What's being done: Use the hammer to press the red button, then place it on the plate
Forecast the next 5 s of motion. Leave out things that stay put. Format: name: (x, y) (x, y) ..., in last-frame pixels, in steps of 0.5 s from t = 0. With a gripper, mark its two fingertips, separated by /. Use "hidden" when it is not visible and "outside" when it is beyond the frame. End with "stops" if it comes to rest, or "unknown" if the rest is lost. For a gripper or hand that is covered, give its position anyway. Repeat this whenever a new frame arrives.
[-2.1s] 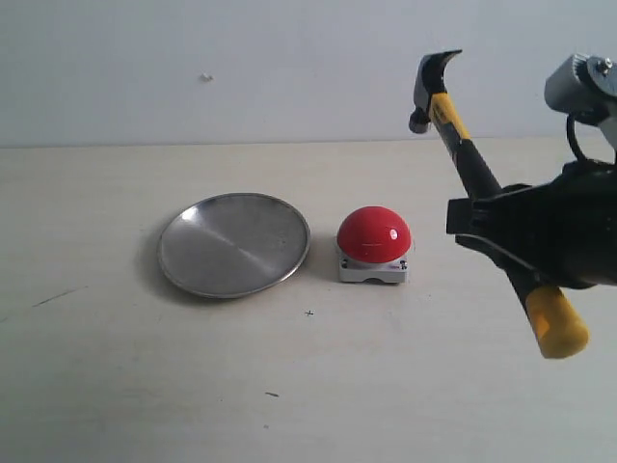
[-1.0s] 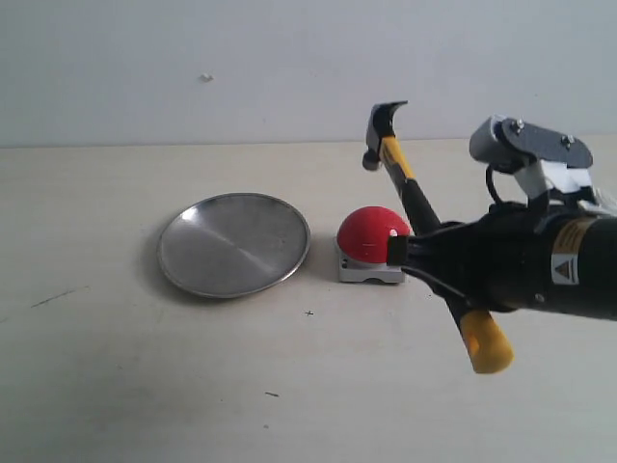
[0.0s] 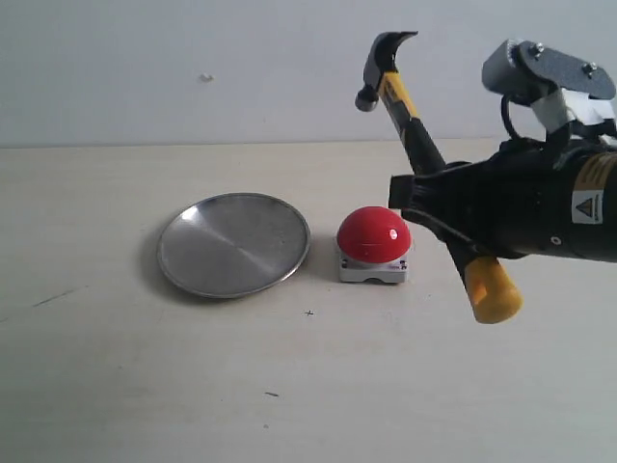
black and yellow claw hammer: (435, 177) (318, 200) (240, 212) (226, 229) (222, 234) (214, 233) (212, 233) (214, 233) (212, 243) (210, 247) (209, 248)
robot's right gripper: (402, 201)/(429, 205) (248, 204)/(268, 217) (205, 207)/(219, 224) (196, 234)/(210, 250) (186, 221)/(201, 237) (183, 238)/(197, 253) (183, 236)/(198, 251) (184, 239)/(199, 254) (186, 247)/(208, 268) (187, 252)/(214, 277) (191, 251)/(219, 277)

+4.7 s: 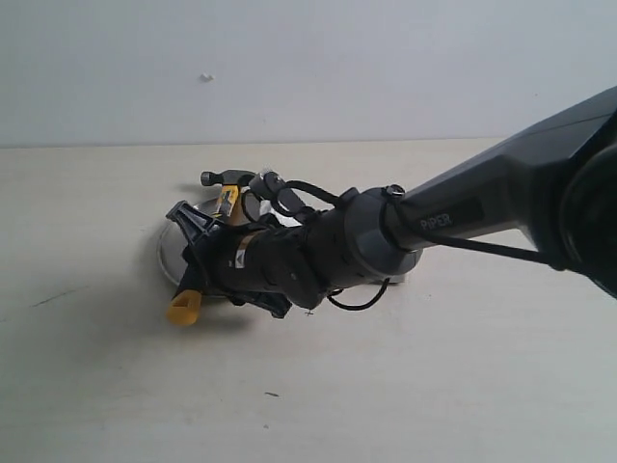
robot's right gripper: (187, 249)/(214, 275) (188, 241)/(217, 267) (204, 211)/(249, 217) (475, 271)/(476, 271) (526, 274)/(527, 274) (584, 245)/(585, 245) outside outside outside outside outside

